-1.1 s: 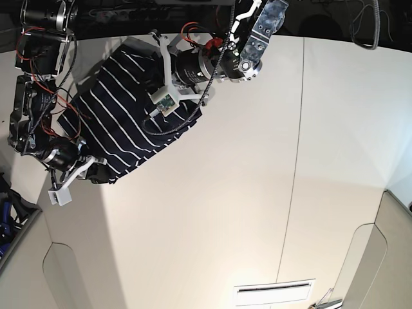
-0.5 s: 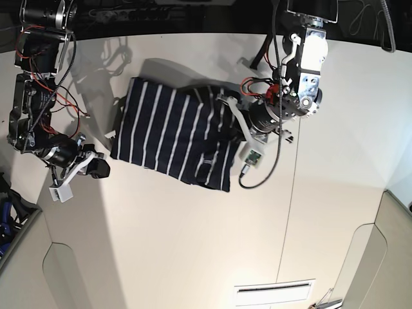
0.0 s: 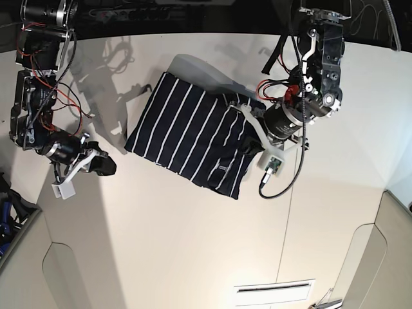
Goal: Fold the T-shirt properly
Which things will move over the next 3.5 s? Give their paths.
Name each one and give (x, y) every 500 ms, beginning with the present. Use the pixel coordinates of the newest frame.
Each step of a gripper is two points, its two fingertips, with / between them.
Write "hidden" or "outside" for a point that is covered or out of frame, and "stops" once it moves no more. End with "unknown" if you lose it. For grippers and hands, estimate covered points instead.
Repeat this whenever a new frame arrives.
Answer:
navy T-shirt with white stripes: (194, 134) (201, 133) (204, 134) (206, 135) stops
robot's left gripper: (235, 150)/(233, 148) (231, 114)/(229, 112) (243, 135)/(241, 134) (243, 151)/(241, 150) (263, 147)/(260, 146) (296, 88)/(294, 87) (297, 5)/(295, 3) outside
robot's right gripper: (110, 174)/(110, 174) (143, 159)/(143, 159) (158, 140)/(158, 140) (165, 109)/(165, 109) (131, 114)/(131, 114) (93, 82)/(93, 82) (103, 21)/(103, 21) outside

